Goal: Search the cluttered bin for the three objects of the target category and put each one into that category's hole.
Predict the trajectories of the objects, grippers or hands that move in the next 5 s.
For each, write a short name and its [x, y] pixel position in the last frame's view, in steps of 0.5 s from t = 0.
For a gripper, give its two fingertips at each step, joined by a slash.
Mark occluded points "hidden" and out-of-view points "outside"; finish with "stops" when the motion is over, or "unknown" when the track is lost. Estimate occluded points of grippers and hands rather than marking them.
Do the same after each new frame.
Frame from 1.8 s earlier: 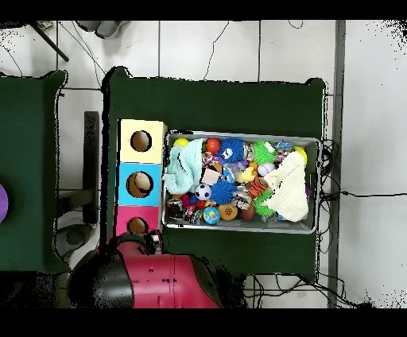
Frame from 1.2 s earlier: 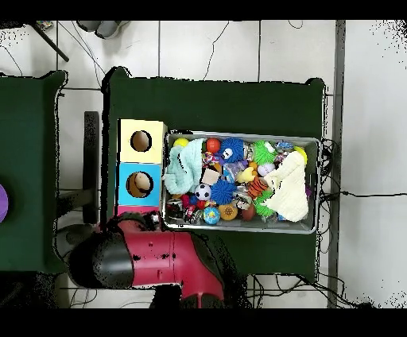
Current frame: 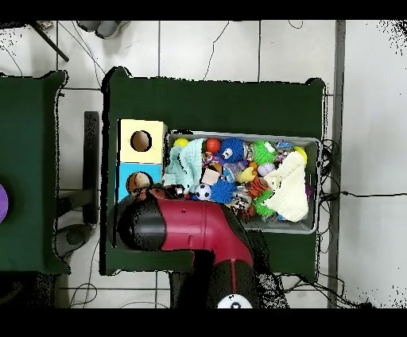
gripper: [161, 188]/[176, 186] [179, 184]/[194, 184] [185, 182]/[200, 182] [188, 181]/[203, 181] [202, 183]/[216, 183] [217, 181]/[231, 181] [225, 177]/[239, 177] [227, 173]/[241, 172] [235, 166]/[248, 166] [243, 162]/[257, 162] [257, 156]/[271, 156]

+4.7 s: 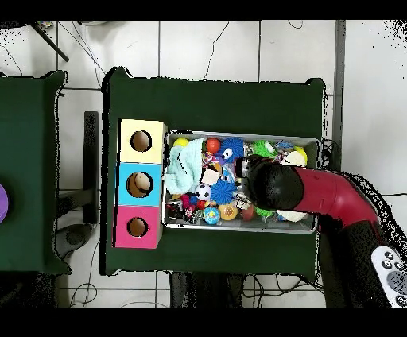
gripper: [246, 160]/[260, 160] [260, 156]/[273, 156] [269, 157]/[282, 157] [266, 157]/[279, 156] [260, 156]/[273, 155] [260, 155]/[272, 154] [264, 152]/[276, 152] [267, 148]/[279, 148] [268, 144]/[281, 144] [273, 144]/[285, 143] [277, 144]/[289, 143]

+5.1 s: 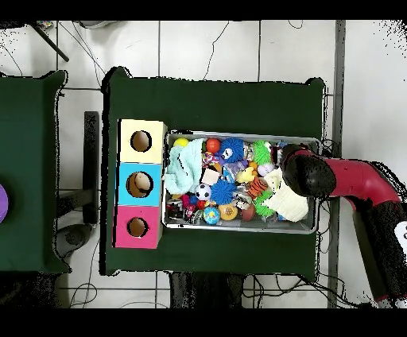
gripper: [277, 145]/[289, 144] [269, 150]/[281, 148] [262, 155]/[274, 153] [264, 158]/[276, 155] [270, 159]/[281, 157] [277, 161]/[289, 159] [277, 161]/[289, 159] [278, 161]/[289, 159] [283, 161]/[295, 159] [291, 160]/[303, 158] [291, 161]/[303, 159]

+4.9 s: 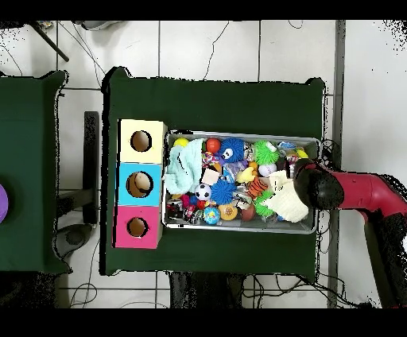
multicolored candy packet: [283, 167] [283, 167] [283, 167] [283, 167] [283, 167] [282, 169] [273, 173] [257, 185] [244, 199] [237, 206] [232, 206]
cream knitted cloth: [289, 193] [288, 193] [288, 194] [287, 194] [287, 194] [286, 196] [285, 194] [279, 198] stops
gripper: [291, 161]/[304, 159] [287, 163]/[299, 161] [280, 165]/[292, 163] [286, 165]/[286, 165] [286, 165]/[286, 165] [287, 170]/[287, 170] [277, 181]/[277, 181] [254, 196]/[254, 196] [246, 206]/[246, 206] [243, 212]/[243, 212] [239, 210]/[239, 210]

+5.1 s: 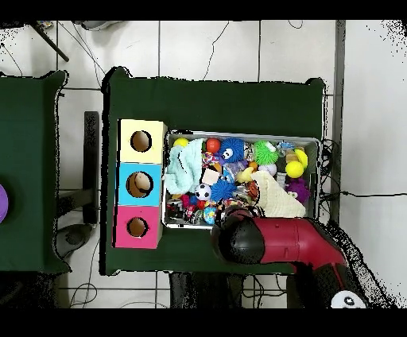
multicolored candy packet: [231, 205] [224, 202] [214, 203] [205, 210] [193, 214] [178, 216] [167, 219] [164, 221] [165, 219] [166, 217] [165, 213]
gripper: [238, 209]/[238, 209] [231, 205]/[231, 205] [220, 206]/[220, 206] [208, 219]/[208, 219] [198, 220]/[198, 220] [181, 222]/[181, 222] [160, 225]/[160, 225] [155, 226]/[155, 226] [159, 224]/[159, 224] [166, 221]/[166, 221] [166, 223]/[166, 223]

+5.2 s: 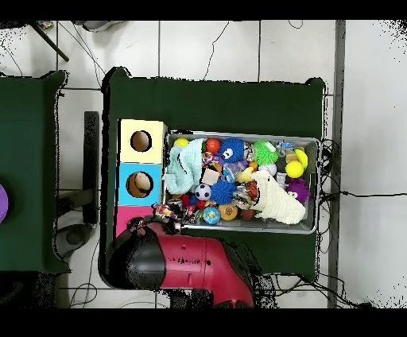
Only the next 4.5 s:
multicolored candy packet: [164, 211] [158, 200] [151, 189] [148, 188] [144, 190] [142, 190] [141, 188] [141, 180] [141, 162] [140, 150]
gripper: [165, 219]/[165, 219] [158, 205]/[158, 205] [151, 194]/[151, 194] [151, 194]/[151, 194] [147, 196]/[147, 196] [145, 197]/[145, 197] [144, 196]/[144, 196] [142, 186]/[142, 186] [140, 168]/[140, 168] [139, 155]/[139, 155]

